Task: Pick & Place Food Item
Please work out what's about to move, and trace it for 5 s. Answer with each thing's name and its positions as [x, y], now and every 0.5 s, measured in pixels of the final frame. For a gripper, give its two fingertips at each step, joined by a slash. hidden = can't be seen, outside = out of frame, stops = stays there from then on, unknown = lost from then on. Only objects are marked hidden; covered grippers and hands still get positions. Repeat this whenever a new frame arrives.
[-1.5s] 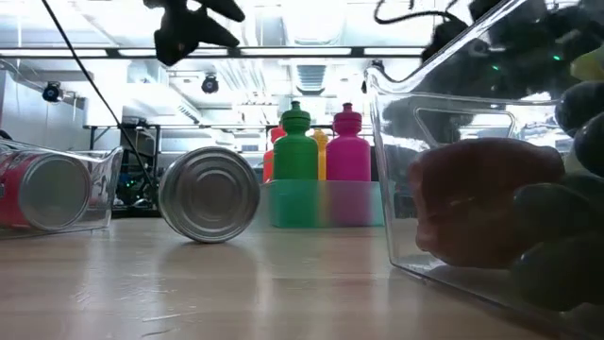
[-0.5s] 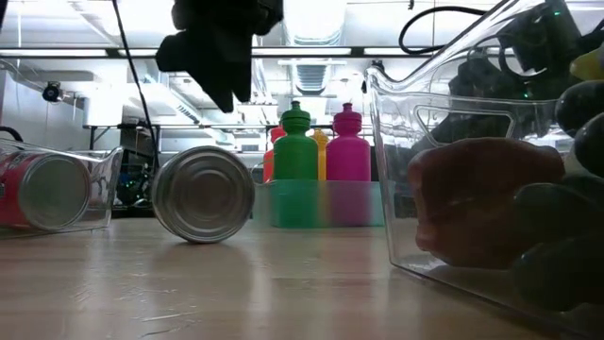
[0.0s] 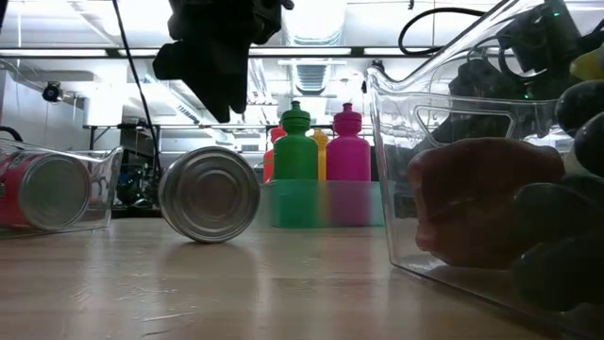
short silver tin can: [210, 195] [207, 195] [204, 195] [207, 195] [204, 195] [206, 195] [201, 194] [191, 189] [172, 124] [158, 76] hidden
robot's left gripper: [228, 121]/[242, 113] [229, 121]/[242, 113] [231, 122]/[247, 112] [243, 115]/[255, 102] [247, 89]/[263, 66] [231, 107]/[258, 67] [194, 192]/[223, 157] [192, 209]/[202, 197] [190, 180]/[200, 167] [135, 84]/[148, 74] outside/[2, 59]

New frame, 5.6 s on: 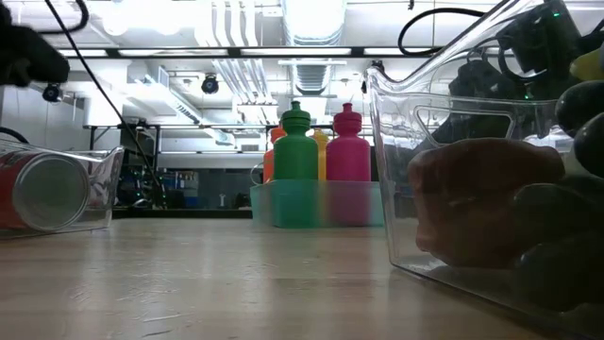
robot's left gripper: outside outside outside outside/[12, 76] [184, 1]/outside outside [241, 10]/outside [173, 3]/[173, 3] [151, 44]/[151, 43] [153, 89]/[153, 89] [154, 91]/[153, 91]

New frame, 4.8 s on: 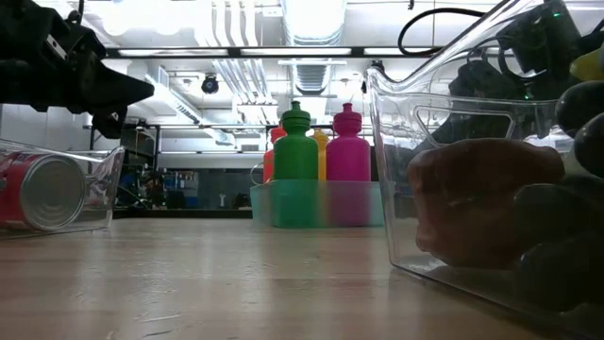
robot's right gripper: [413, 156]/[416, 166] [424, 176]/[425, 182] [415, 143]/[416, 147] [446, 133]/[444, 135] [452, 86]/[450, 94] [470, 39]/[467, 51] [481, 18]/[477, 31] [477, 23]/[473, 36] stops

